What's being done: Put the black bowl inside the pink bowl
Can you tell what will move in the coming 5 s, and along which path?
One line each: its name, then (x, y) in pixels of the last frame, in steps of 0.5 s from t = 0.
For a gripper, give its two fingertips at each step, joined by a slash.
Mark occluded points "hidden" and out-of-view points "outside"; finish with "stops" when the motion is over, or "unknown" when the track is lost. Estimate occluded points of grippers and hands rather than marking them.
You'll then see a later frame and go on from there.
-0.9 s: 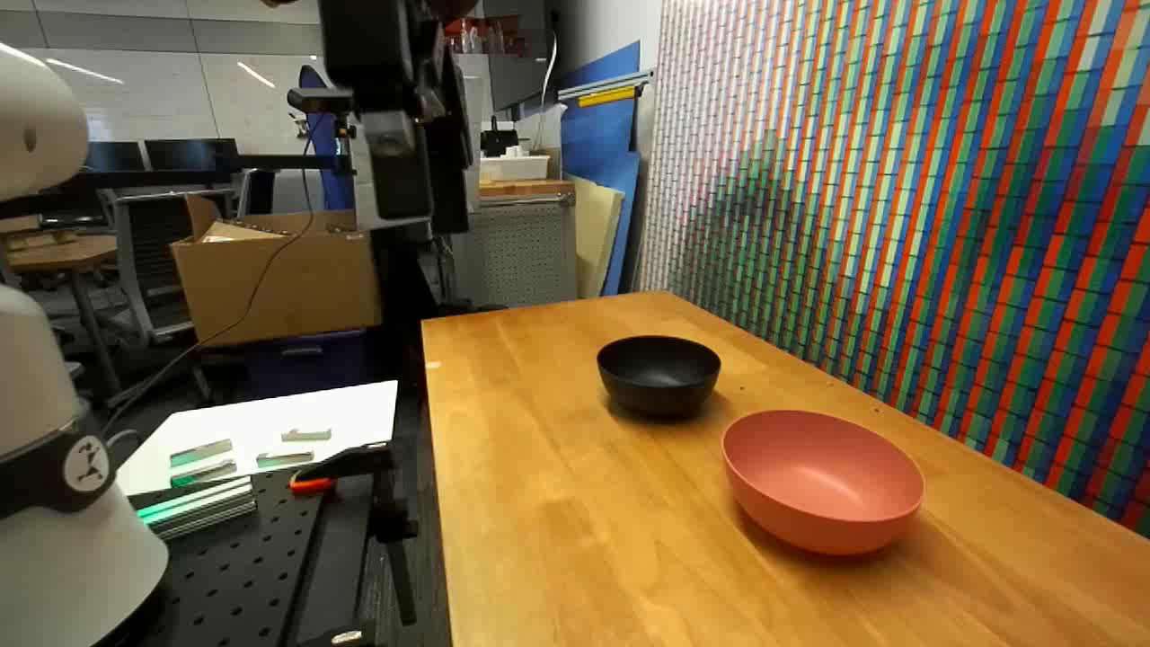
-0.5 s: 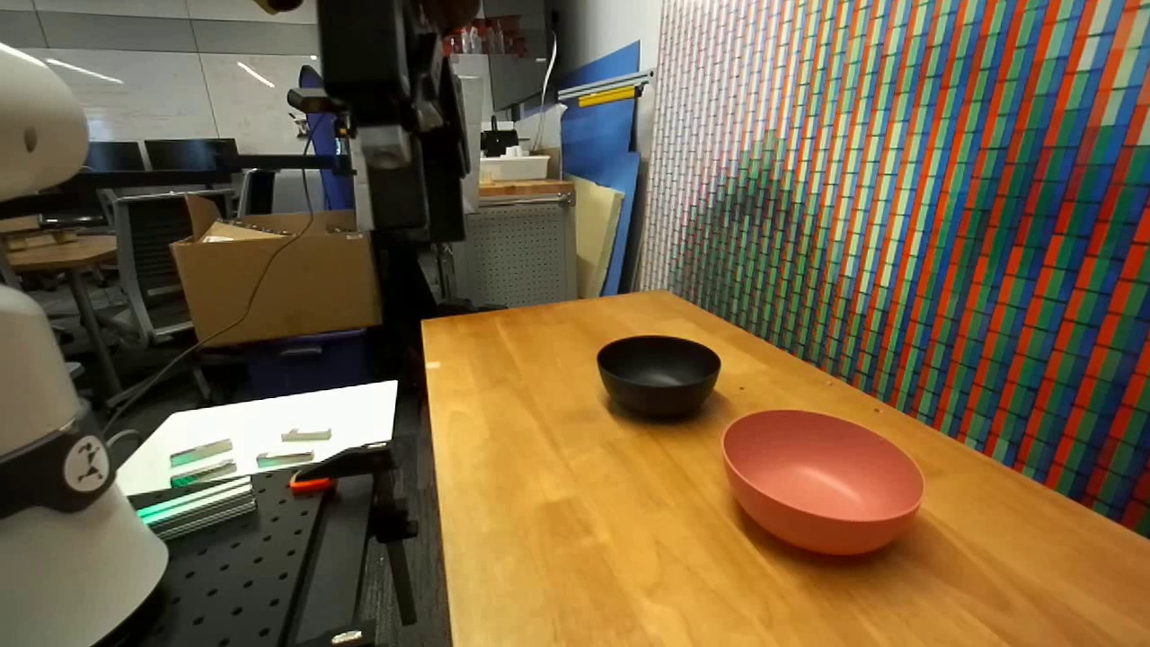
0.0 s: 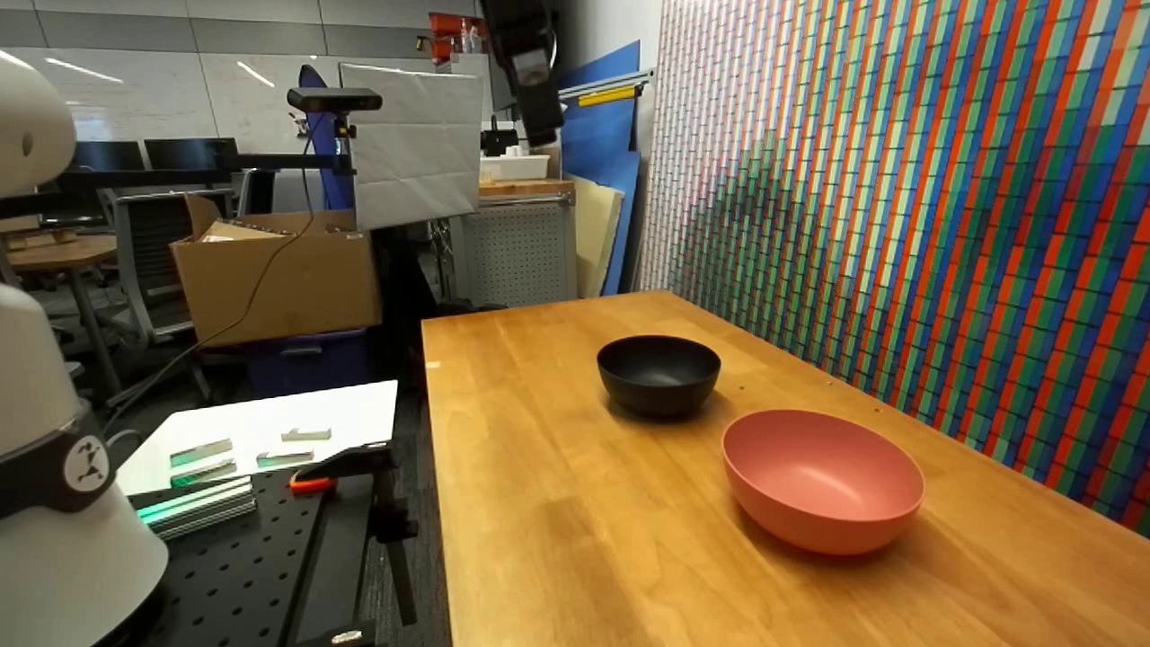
black bowl: (658, 376) (658, 376) (658, 376) (658, 376) (658, 376) (658, 376) (657, 376) (656, 378) (668, 371) (716, 351) (804, 347)
gripper: (547, 131)/(544, 148) (637, 177)/(615, 172) (653, 295)/(635, 276) (678, 326)/(660, 310) (679, 348)/(662, 331) (663, 400)/(648, 379) (662, 423)/(649, 401) (663, 426)/(659, 418) (673, 402)/(671, 399) (723, 363)/(722, 362) (822, 351)/(821, 349)

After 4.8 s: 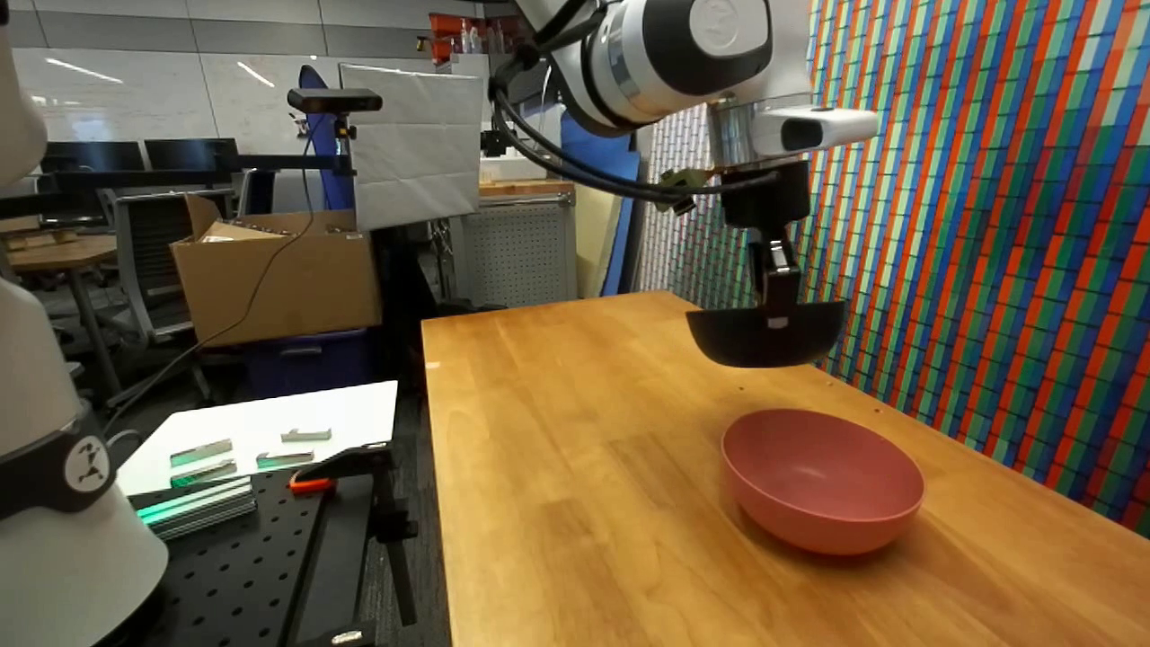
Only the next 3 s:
black bowl: (767, 334) (858, 366) (831, 392) (812, 428) (825, 467) stops
gripper: (777, 349)/(776, 348) (873, 385)/(872, 383) (851, 425)/(850, 422) (812, 423)/(808, 408) (841, 394)/(826, 356) (852, 253)/(813, 234) (783, 137)/(724, 136)

